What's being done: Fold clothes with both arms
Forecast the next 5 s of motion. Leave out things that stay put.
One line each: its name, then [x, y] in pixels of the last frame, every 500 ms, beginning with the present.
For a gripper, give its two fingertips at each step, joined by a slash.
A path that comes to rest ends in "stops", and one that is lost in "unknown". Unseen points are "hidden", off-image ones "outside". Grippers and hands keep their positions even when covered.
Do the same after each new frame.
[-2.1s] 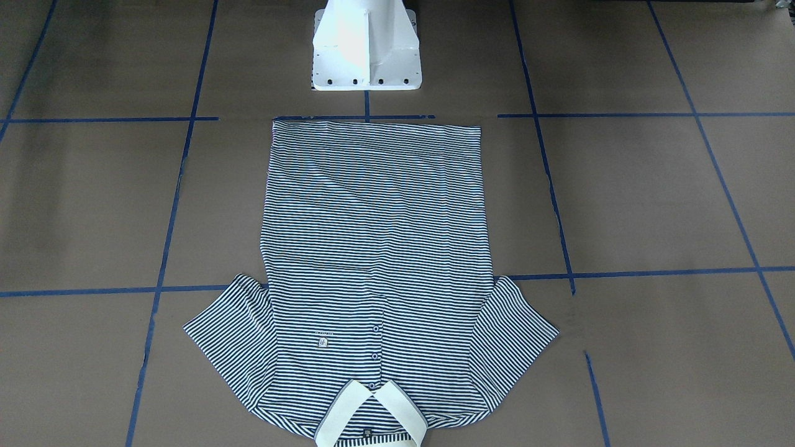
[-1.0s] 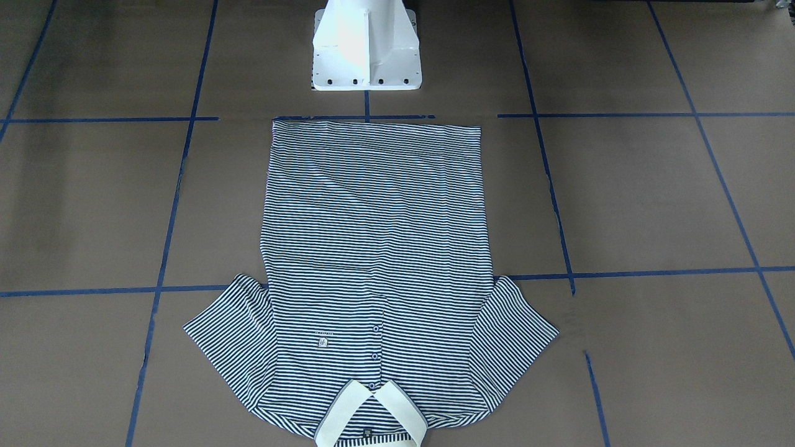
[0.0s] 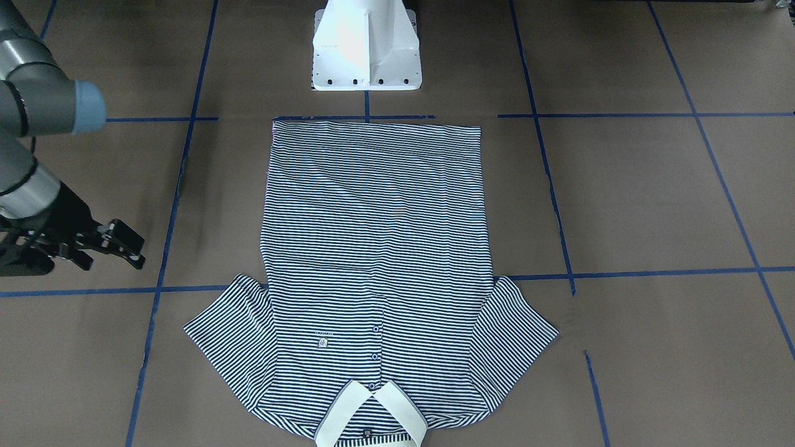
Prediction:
robot's left gripper: outside outside/[788, 115] outside/[786, 111] outside/[784, 110] outside/[784, 108] outside/[784, 106] outside/[783, 105] outside/[776, 101] outside/[774, 100] outside/[755, 119] [709, 242]/[665, 236]
robot's right gripper: [139, 265]/[90, 267] [195, 320]/[158, 313] [199, 332]/[169, 326] [205, 341]/[177, 335] [200, 338]/[188, 335] [211, 331]/[211, 331] [273, 323]/[273, 323] [303, 338]/[303, 338] [308, 354]/[305, 353] [334, 348]/[297, 337] [315, 292]/[272, 286]

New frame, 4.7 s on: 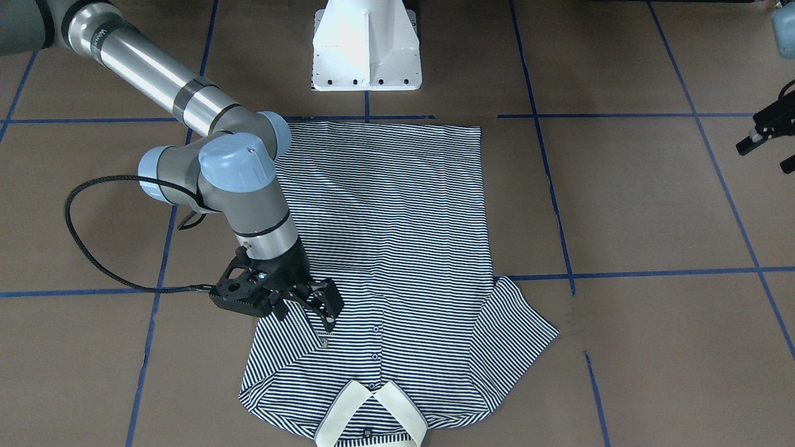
robot's left gripper: [781, 171]/[740, 154] [649, 266]/[604, 265] [589, 320]/[549, 322] [575, 342]/[539, 344] [561, 338]/[533, 339] [555, 337]/[543, 337] [565, 338]/[549, 339] [562, 339]/[547, 340] [544, 338]/[543, 338] [483, 329]/[483, 329] [458, 336]/[458, 336]
robot's right gripper: [330, 330]/[287, 320] [311, 267]/[268, 266] [284, 212]/[245, 216] [272, 189]/[235, 196] [273, 187]/[237, 194] [277, 187]/[242, 193] [280, 186]/[245, 191] [281, 186]/[247, 191] [278, 189]/[245, 192] [265, 197]/[233, 198] [256, 210]/[224, 209]

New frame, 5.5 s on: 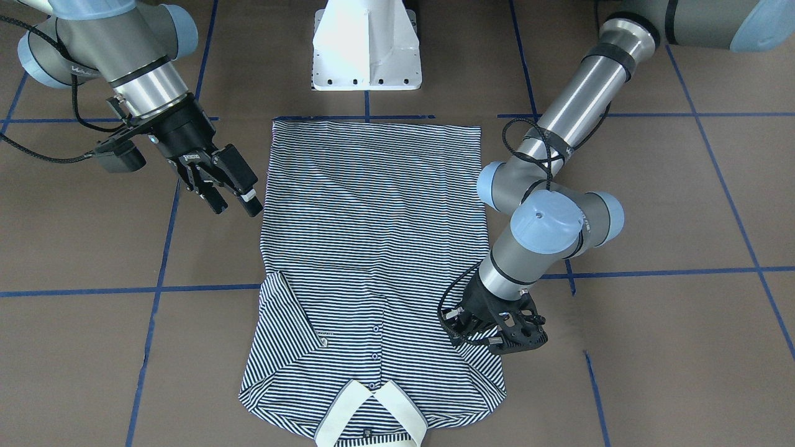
robot's left gripper: [453, 344]/[453, 344] [451, 351]/[450, 351] [460, 335]/[434, 338] [473, 276]/[444, 275] [500, 250]/[474, 251] [491, 238]/[465, 238] [484, 233]/[458, 232] [482, 233]/[457, 232] [483, 233]/[457, 232] [482, 229]/[456, 228] [498, 194]/[473, 192]
robot's right gripper: [256, 214]/[224, 212] [257, 216]/[225, 213] [267, 213]/[234, 211] [308, 176]/[275, 169] [316, 144]/[290, 133] [298, 139]/[277, 128] [287, 137]/[267, 126] [287, 132]/[269, 123] [284, 129]/[274, 124] [280, 125]/[280, 125] [283, 116]/[283, 116]

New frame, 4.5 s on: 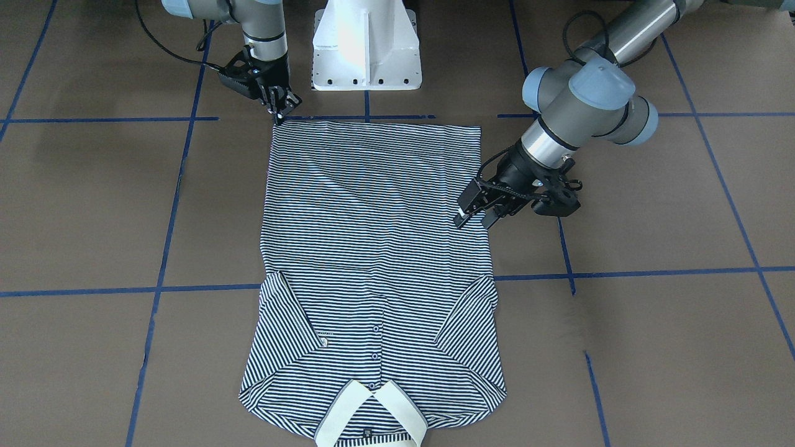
striped polo shirt: [375, 284] [375, 284] [375, 284] [375, 284] [375, 284] [375, 284] [375, 274] [375, 245] [377, 252] [380, 270] [382, 278]
robot's left gripper: [482, 229]/[456, 227] [500, 188]/[475, 187] [495, 145]/[471, 148] [488, 134]/[469, 138] [482, 130]/[469, 133] [473, 127]/[473, 127] [466, 104]/[466, 104] [453, 56]/[453, 56] [466, 90]/[466, 90] [479, 179]/[478, 179] [502, 247]/[502, 247]
robot's right gripper: [281, 125]/[280, 124] [283, 116]/[283, 116] [283, 115]/[283, 115] [284, 115]/[284, 114] [285, 115]/[284, 114] [284, 115]/[284, 114] [281, 105]/[280, 105] [266, 82]/[265, 82] [272, 116]/[271, 116] [264, 199]/[264, 198] [264, 272]/[263, 272]

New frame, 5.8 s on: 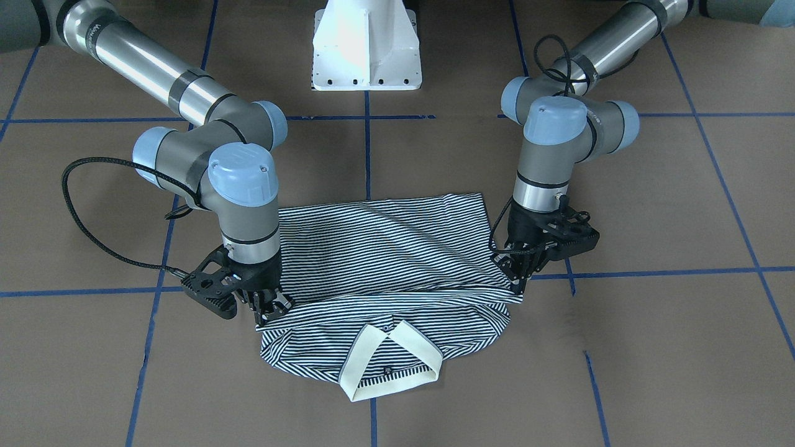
striped polo shirt: [385, 289] [385, 289] [385, 289] [385, 289] [385, 289] [385, 289] [385, 289] [385, 289] [363, 256] [339, 219] [329, 202]
robot's left gripper: [516, 294]/[516, 294] [520, 303]/[519, 303] [520, 301]/[512, 304] [515, 297]/[505, 300] [504, 290]/[495, 292] [502, 289]/[492, 291] [502, 289]/[493, 291] [503, 290]/[494, 291] [499, 289]/[490, 291] [479, 273]/[469, 274] [450, 224]/[438, 224]
robot's right gripper: [264, 323]/[263, 323] [268, 329]/[262, 325] [275, 334]/[263, 327] [263, 284]/[245, 273] [266, 240]/[249, 226] [276, 228]/[259, 212] [278, 225]/[262, 210] [274, 222]/[266, 215] [267, 202]/[267, 202] [264, 122]/[264, 121] [256, 86]/[250, 83]

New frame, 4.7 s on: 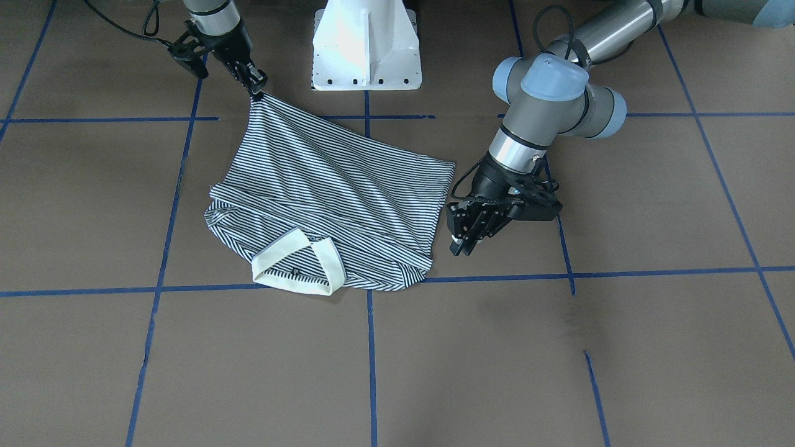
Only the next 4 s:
striped polo shirt: [330, 205] [328, 200] [325, 195] [322, 189] stops
robot's left gripper: [464, 257]/[454, 257] [458, 205]/[445, 205] [456, 165]/[438, 167] [445, 156]/[425, 161] [448, 156]/[430, 161] [444, 156]/[433, 160] [446, 152]/[433, 157] [445, 150]/[434, 155] [443, 152]/[442, 152]
robot's right gripper: [260, 101]/[259, 100] [259, 87]/[245, 77] [250, 112]/[226, 94] [244, 126]/[221, 107] [245, 128]/[221, 109] [245, 128]/[222, 109] [246, 128]/[223, 109] [248, 129]/[225, 110] [251, 133]/[227, 114]

